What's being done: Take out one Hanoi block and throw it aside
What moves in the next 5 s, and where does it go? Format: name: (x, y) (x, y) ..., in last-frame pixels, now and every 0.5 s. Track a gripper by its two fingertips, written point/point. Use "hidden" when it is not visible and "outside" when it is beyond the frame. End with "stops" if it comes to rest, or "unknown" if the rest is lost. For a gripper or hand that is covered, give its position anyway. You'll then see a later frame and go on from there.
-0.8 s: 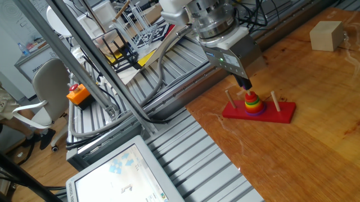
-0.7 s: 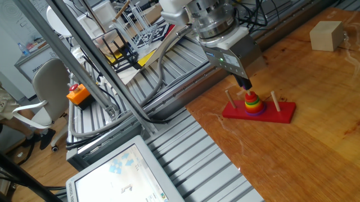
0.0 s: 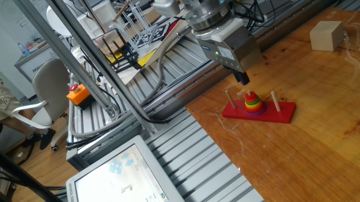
small purple ring: (243, 81) (244, 82) (246, 83) (249, 88) (256, 95) (263, 103) (269, 110) (278, 120) (282, 130) (283, 140) (283, 148)
robot gripper: (246, 83)/(240, 80) (247, 84)/(241, 80) (248, 85)/(242, 82) (252, 89)/(246, 86) (259, 97)/(252, 93) (265, 105)/(259, 101) (273, 112)/(267, 108) (281, 122)/(274, 117) (285, 133)/(278, 127) (286, 143)/(279, 136) (285, 150)/(278, 144)

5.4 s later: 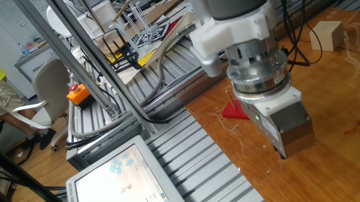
small purple ring: (282, 154) (283, 159) (284, 164) (285, 167) stops
robot gripper: (285, 157)/(278, 150) (286, 162)/(279, 155) (287, 167)/(279, 160) (287, 170)/(280, 163) (288, 171)/(280, 163) (289, 171)/(280, 163) (290, 174)/(278, 162) (291, 175)/(276, 160) (291, 173)/(275, 158) (287, 164)/(270, 149) (280, 146)/(263, 133)

